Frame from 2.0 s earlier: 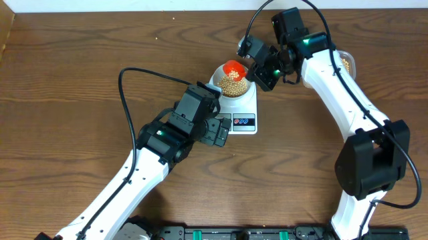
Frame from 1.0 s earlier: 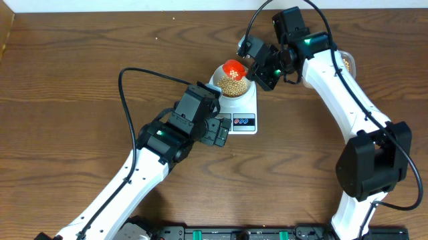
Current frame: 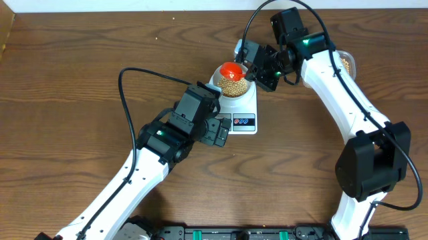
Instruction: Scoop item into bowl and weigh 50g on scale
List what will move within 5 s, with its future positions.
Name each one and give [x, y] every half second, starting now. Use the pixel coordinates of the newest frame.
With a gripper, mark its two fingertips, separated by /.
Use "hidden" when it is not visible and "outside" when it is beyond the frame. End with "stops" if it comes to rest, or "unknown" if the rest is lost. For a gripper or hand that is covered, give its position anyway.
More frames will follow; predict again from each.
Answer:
red measuring scoop: [236, 72] [236, 72] [246, 65] [261, 53] [276, 41] [341, 50] [339, 64] [337, 69] [330, 68] [309, 64] [289, 59]
robot's right gripper: [247, 77]/[247, 77] [247, 77]/[247, 77] [250, 75]/[250, 75] [250, 71]/[250, 71] [291, 51]/[291, 51] [347, 60]/[347, 60] [344, 70]/[344, 70] [339, 76]/[339, 76] [338, 75]/[338, 75] [345, 72]/[345, 72] [316, 62]/[316, 62]

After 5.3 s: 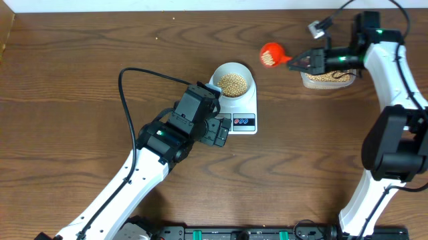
red measuring scoop: [276, 57] [264, 63] [253, 70] [241, 76] [242, 72] [237, 75] [237, 75] [237, 75] [237, 74] [236, 74] [250, 68]
robot's right gripper: [287, 65]/[287, 65] [263, 77]/[263, 77] [253, 84]/[253, 84] [250, 81]/[250, 81] [251, 77]/[251, 77] [247, 80]/[247, 80] [247, 80]/[247, 80] [247, 80]/[247, 80] [247, 79]/[247, 79] [247, 79]/[247, 79] [252, 73]/[252, 73]

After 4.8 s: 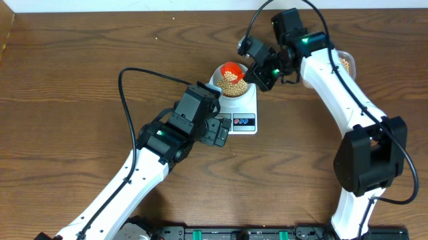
red measuring scoop: [235, 74] [273, 59] [310, 43] [333, 53] [336, 66] [333, 69] hidden hidden [284, 46] [276, 47] [268, 47]
robot's right gripper: [246, 79]/[246, 79] [274, 62]/[274, 62] [321, 55]/[321, 55] [343, 63]/[343, 63] [341, 73]/[341, 73] [334, 74]/[334, 74] [328, 70]/[328, 70] [320, 68]/[320, 68] [291, 55]/[291, 55] [283, 55]/[283, 55] [275, 58]/[275, 58]

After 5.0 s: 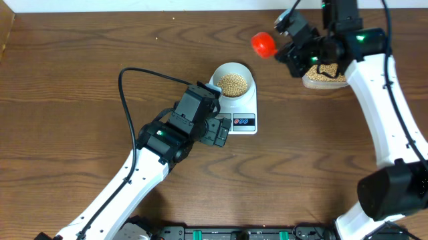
red measuring scoop: [268, 47] [257, 59] [246, 70] [240, 72] [240, 74] [241, 75] [240, 78] [238, 80] [236, 79] [235, 77] [238, 72]
robot's right gripper: [275, 58]/[275, 58] [254, 74]/[254, 74] [253, 78]/[253, 78] [248, 77]/[248, 77] [249, 79]/[249, 79] [250, 80]/[250, 80] [248, 82]/[248, 82] [246, 85]/[246, 85] [245, 85]/[245, 85] [244, 82]/[244, 82] [247, 79]/[247, 79]

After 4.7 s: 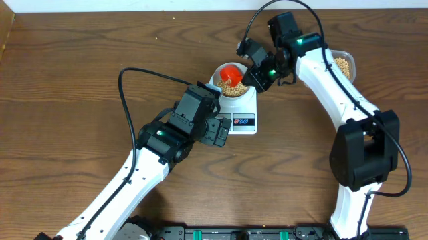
red measuring scoop: [235, 77] [240, 70] [245, 63] [270, 52] [324, 49] [331, 49] [339, 50] [339, 51] [329, 61] [328, 75] [330, 77]
robot's right gripper: [244, 81]/[244, 81] [250, 75]/[250, 75] [256, 69]/[256, 69] [283, 60]/[283, 60] [334, 59]/[334, 59] [361, 68]/[361, 68] [352, 61]/[352, 61] [338, 60]/[338, 60] [329, 67]/[329, 67] [318, 72]/[332, 84] [315, 70]/[338, 92]

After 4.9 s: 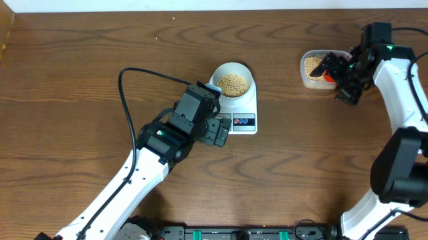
robot's right gripper: [313, 73]/[336, 94] [323, 63]/[348, 83] [331, 62]/[359, 82] [342, 58]/[376, 72] [349, 72]/[389, 80] [361, 82]/[408, 88] [362, 106]/[413, 109] [347, 123]/[392, 124] [341, 125]/[385, 126] [336, 125]/[377, 125] [326, 133]/[363, 134]

